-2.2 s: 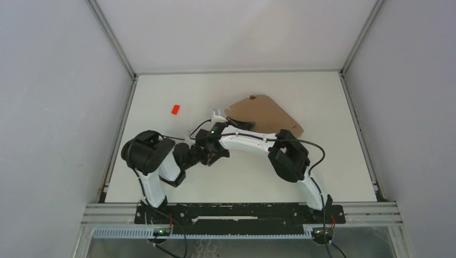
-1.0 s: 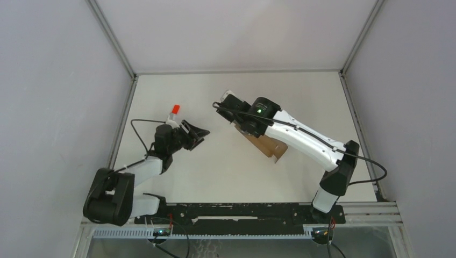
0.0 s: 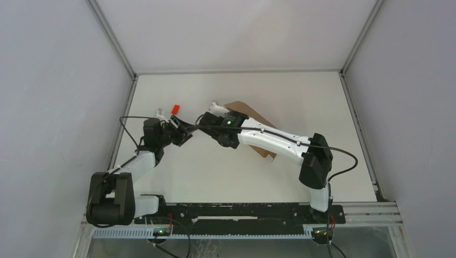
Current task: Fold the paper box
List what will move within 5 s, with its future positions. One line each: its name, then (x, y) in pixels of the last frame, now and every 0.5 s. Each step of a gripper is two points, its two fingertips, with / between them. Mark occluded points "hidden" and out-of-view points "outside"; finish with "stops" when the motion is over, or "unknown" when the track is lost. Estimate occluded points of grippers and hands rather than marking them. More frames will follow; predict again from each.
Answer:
brown cardboard box: (251, 130) (245, 135) (249, 123) (248, 123) (246, 127) (245, 130) (245, 132) (243, 131) (241, 135) (239, 140) (238, 142)
robot's left gripper: (192, 134)/(197, 127) (191, 133)/(196, 126) (191, 132)/(196, 125) (192, 134)/(196, 127) (190, 133)/(194, 126) (190, 134)/(195, 127) (193, 132)/(196, 125) (195, 130)/(198, 123) (201, 127)/(205, 120) stops
robot's right gripper: (252, 120)/(252, 120) (244, 127)/(244, 127) (247, 120)/(247, 120) (244, 121)/(244, 121) (242, 126)/(242, 126) (244, 125)/(244, 125) (242, 137)/(242, 137) (242, 133)/(242, 133) (237, 138)/(237, 138) (236, 140)/(236, 140) (233, 144)/(233, 144)

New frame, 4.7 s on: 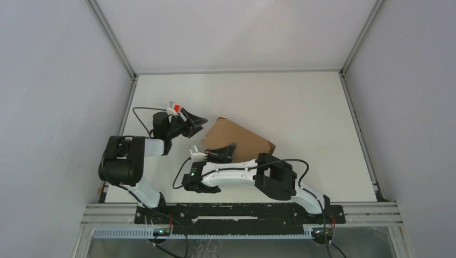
brown cardboard box: (238, 142) (238, 143) (240, 136) (239, 136) (239, 138) (237, 147) (238, 152) (247, 134) (250, 133) (253, 138) (254, 139)
robot's left gripper: (202, 127)/(207, 120) (202, 127)/(207, 120) (210, 124)/(215, 118) (217, 122)/(221, 118) (218, 122)/(222, 118) (219, 122)/(223, 119) (218, 126)/(223, 122) (213, 126)/(219, 123) (225, 140)/(227, 139) (238, 136)/(240, 134) (233, 132)/(236, 128)
robot's right gripper: (235, 143)/(235, 143) (236, 143)/(236, 143) (239, 139)/(239, 139) (240, 139)/(240, 139) (236, 140)/(236, 140) (235, 142)/(235, 142) (238, 141)/(238, 141) (250, 129)/(250, 129) (249, 130)/(249, 130) (254, 131)/(254, 131) (254, 130)/(254, 130)

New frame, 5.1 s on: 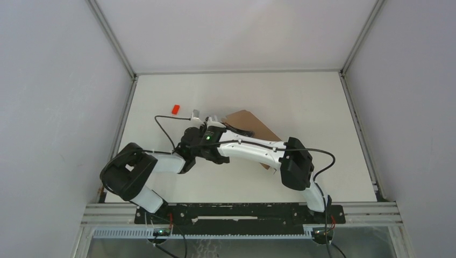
brown cardboard box: (254, 139) (252, 148) (262, 136) (260, 128) (258, 132) (258, 135) (258, 135) (257, 137) (256, 138) stops
robot's left gripper: (233, 130)/(236, 126) (224, 136)/(227, 130) (222, 130)/(228, 125) (246, 144)/(249, 142) (259, 138)/(260, 137) (258, 139)/(258, 138) (251, 142)/(251, 142) (251, 144)/(251, 143) stops
robot's right gripper: (254, 130)/(254, 130) (254, 137)/(254, 137) (268, 122)/(268, 122) (261, 117)/(261, 117) (259, 122)/(259, 122) (259, 125)/(259, 125) (259, 125)/(259, 125) (257, 127)/(257, 127) (255, 128)/(255, 128) (248, 130)/(248, 130) (247, 133)/(247, 133)

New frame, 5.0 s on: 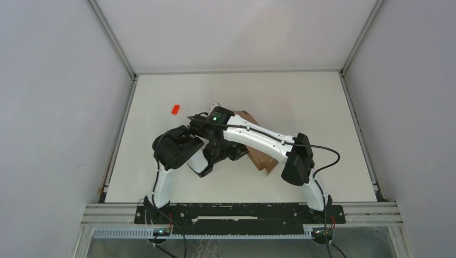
brown cardboard box: (256, 140) (256, 142) (256, 145) (258, 146) (258, 148) (257, 149) (257, 149) (260, 146) (264, 146) (267, 144) (269, 139)
robot's left gripper: (251, 147)/(251, 147) (251, 147)/(251, 146) (251, 146)/(251, 145) (251, 146)/(251, 145) (251, 145)/(251, 145) (249, 145)/(250, 144) (249, 144)/(250, 143) (255, 140)/(256, 139) (254, 141)/(256, 138) (256, 140)/(257, 140) (265, 132)/(266, 132)
robot's right gripper: (247, 133)/(247, 133) (244, 135)/(244, 135) (243, 138)/(243, 138) (245, 141)/(245, 141) (244, 143)/(244, 143) (243, 144)/(243, 144) (243, 144)/(243, 144) (246, 140)/(246, 140) (253, 139)/(253, 139) (259, 136)/(259, 136) (259, 132)/(259, 132)

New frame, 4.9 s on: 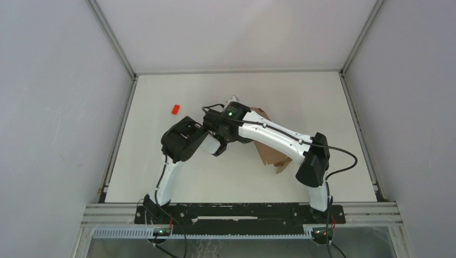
brown cardboard box: (269, 139) (268, 139) (268, 138) (267, 140) (267, 140) (268, 140) (270, 129) (272, 119) stops
robot's left gripper: (264, 133)/(264, 133) (267, 134)/(270, 130) (266, 135)/(268, 132) (262, 137)/(264, 134) (260, 139)/(262, 136) (259, 141)/(260, 140) (272, 131)/(272, 130) (279, 124)/(280, 123) (274, 130)/(275, 128) (264, 130)/(266, 127) (249, 124)/(250, 122)
robot's right gripper: (259, 132)/(259, 132) (261, 132)/(261, 132) (261, 133)/(261, 133) (259, 134)/(259, 134) (258, 133)/(258, 133) (263, 131)/(263, 131) (265, 119)/(265, 119) (271, 113)/(271, 113) stops

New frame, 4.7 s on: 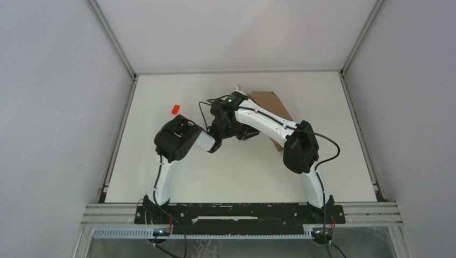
brown cardboard box: (272, 120) (270, 119) (264, 119) (260, 120) (259, 122) (259, 123) (259, 124) (259, 125) (261, 125) stops
robot's left gripper: (259, 131)/(261, 129) (244, 115)/(246, 112) (249, 101)/(250, 98) (249, 102)/(252, 98) (252, 105)/(254, 101) (254, 106)/(256, 103) (256, 110)/(258, 107) (257, 110)/(259, 107) (257, 111)/(259, 109) (260, 116)/(262, 114) (262, 119)/(265, 117)
robot's right gripper: (272, 113)/(272, 113) (269, 113)/(269, 113) (263, 116)/(263, 116) (259, 119)/(259, 119) (259, 120)/(259, 120) (259, 121)/(259, 121) (258, 122)/(258, 122) (257, 124)/(257, 124) stops

